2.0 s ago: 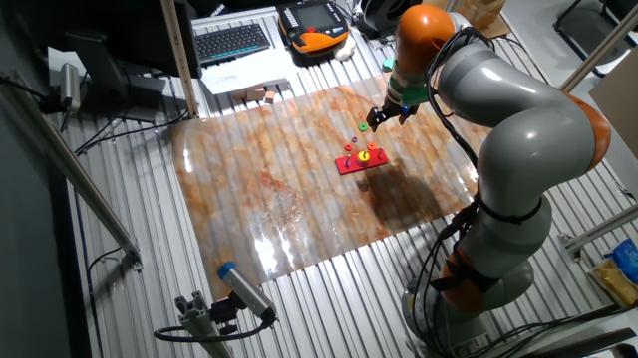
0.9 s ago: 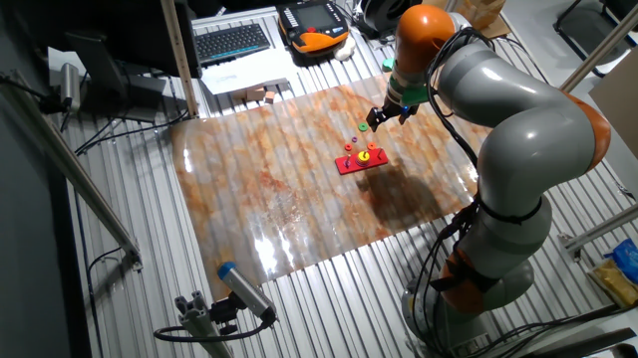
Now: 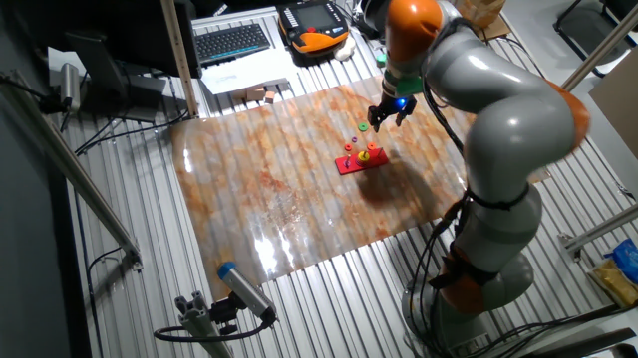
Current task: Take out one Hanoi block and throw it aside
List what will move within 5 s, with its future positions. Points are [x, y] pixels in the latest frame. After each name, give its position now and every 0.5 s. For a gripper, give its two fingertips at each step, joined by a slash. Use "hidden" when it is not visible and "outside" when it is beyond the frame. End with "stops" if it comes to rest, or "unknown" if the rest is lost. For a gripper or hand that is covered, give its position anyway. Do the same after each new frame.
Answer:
gripper: [374, 129]/[396, 123] [380, 129]/[390, 126] [384, 128]/[386, 128] [384, 128]/[386, 128] [384, 129]/[386, 128] [384, 129]/[387, 128] [384, 129]/[386, 128] [384, 129]/[386, 128] [383, 129]/[386, 128] [373, 134]/[381, 133] [364, 141]/[378, 140]

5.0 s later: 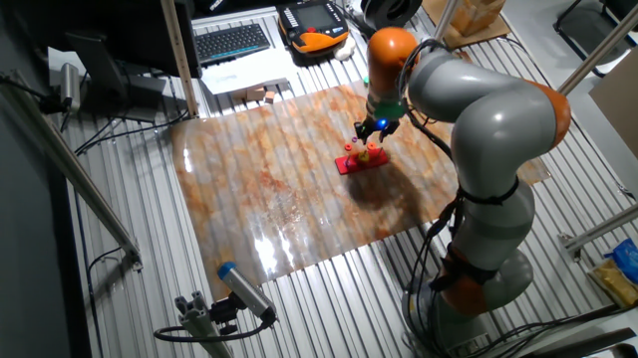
yellow ring block: [364, 156] [364, 156] [364, 156] [364, 156] [364, 156] [364, 156] [365, 155] [365, 153] [366, 147] [372, 134] [377, 136]
gripper: [364, 141]/[378, 139] [360, 146]/[374, 144] [358, 147]/[372, 146] [356, 151]/[370, 150] [356, 154]/[370, 152] [356, 155]/[370, 154] [356, 155]/[369, 154] [357, 155]/[367, 154] [359, 148]/[368, 147] [367, 128]/[377, 128] [367, 121]/[381, 122]

